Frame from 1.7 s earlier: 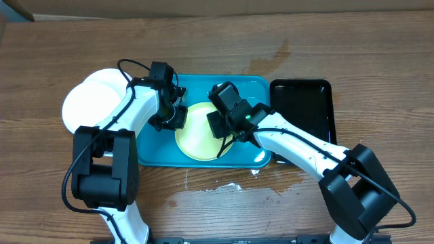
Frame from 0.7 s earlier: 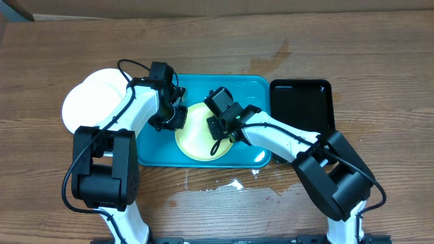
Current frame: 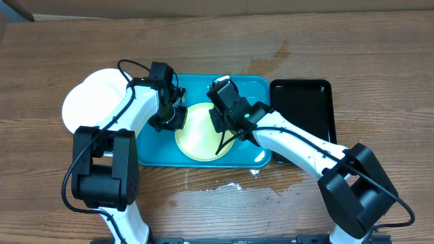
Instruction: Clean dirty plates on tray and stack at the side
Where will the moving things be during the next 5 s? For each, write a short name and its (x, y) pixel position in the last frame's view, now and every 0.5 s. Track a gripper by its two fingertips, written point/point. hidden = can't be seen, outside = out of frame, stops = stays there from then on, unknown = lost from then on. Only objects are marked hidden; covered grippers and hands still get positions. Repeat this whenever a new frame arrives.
green and yellow sponge: hidden hidden hidden hidden hidden hidden (209, 102) (213, 99) (214, 96) (253, 103) (294, 117)
robot's right gripper: (223, 112)/(223, 112) (223, 114)/(223, 114) (219, 127)/(219, 127) (221, 121)/(221, 121) (219, 103)/(220, 102) (209, 99)/(209, 99) (211, 103)/(211, 103) (213, 96)/(213, 96) (212, 100)/(212, 99) (249, 94)/(250, 93) (298, 114)/(299, 114)

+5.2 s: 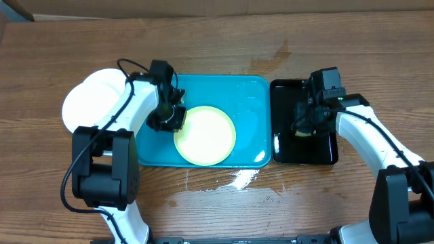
yellow plate: (205, 136) (209, 124) (214, 113) (232, 100) (253, 86) (271, 80) (273, 80) (273, 79) (274, 75) (279, 67) (287, 68)
robot's left gripper: (177, 130)/(177, 130) (178, 119)/(178, 119) (185, 114)/(185, 114) (185, 91)/(185, 91) (214, 80)/(214, 80) (240, 76)/(240, 76) (238, 75)/(239, 75) (238, 75)/(238, 75) (239, 72)/(239, 72) (243, 62)/(243, 62) (253, 63)/(253, 63)
robot's right gripper: (301, 118)/(306, 118) (297, 119)/(328, 122) (298, 118)/(329, 122) (311, 114)/(340, 124) (311, 114)/(340, 123) (311, 114)/(340, 124) (308, 108)/(336, 118) (310, 87)/(339, 97) (354, 105)/(354, 105) (346, 122)/(346, 122) (336, 126)/(336, 126)

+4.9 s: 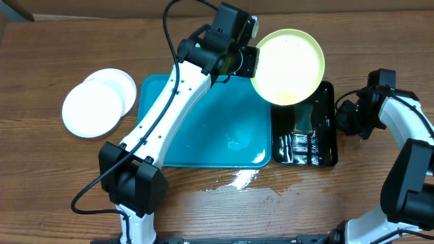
yellow plate: (288, 67) (287, 70) (295, 70) (298, 66) (297, 57) (235, 66) (158, 79) (107, 95) (86, 115) (80, 125) (78, 127)
robot's left gripper: (252, 63)/(252, 63) (254, 63)/(254, 63) (268, 63)/(268, 63) (271, 60)/(271, 60) (270, 53)/(270, 53) (239, 60)/(240, 60) (119, 83)/(119, 83) (80, 110)/(80, 110) (49, 131)/(68, 112) (78, 112)/(95, 96) (107, 91)/(118, 83)
robot's right gripper: (337, 127)/(337, 127) (335, 123)/(337, 124) (332, 120)/(342, 126) (330, 118)/(345, 127) (330, 109)/(348, 120) (323, 101)/(339, 112) (277, 109)/(297, 112) (271, 112)/(293, 113) (274, 112)/(297, 112) (267, 110)/(291, 111) (269, 107)/(291, 107)

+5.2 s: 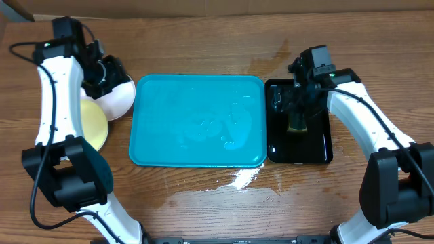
robot's left gripper: (113, 90)/(133, 79) (141, 84)/(171, 75) (141, 84)/(172, 75) (141, 84)/(172, 75) (141, 84)/(172, 75) (141, 84)/(172, 75) (141, 84)/(172, 75) (141, 84)/(172, 75) (141, 84)/(172, 75) (141, 84)/(172, 75) (130, 71)/(164, 63)
robot's right gripper: (275, 103)/(298, 104) (298, 72)/(328, 77) (302, 59)/(333, 65) (302, 61)/(333, 67) (337, 41)/(381, 43) (376, 123)/(428, 120) (344, 129)/(386, 123) (324, 133)/(360, 130) (320, 137)/(354, 136) stops

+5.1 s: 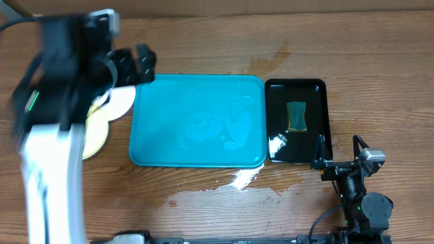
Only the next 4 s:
robot's left gripper: (114, 63)/(153, 57) (55, 126)/(115, 127) (79, 150)/(127, 147) (94, 133)/(139, 138) (116, 138)/(150, 136) (114, 148)/(145, 140) stops

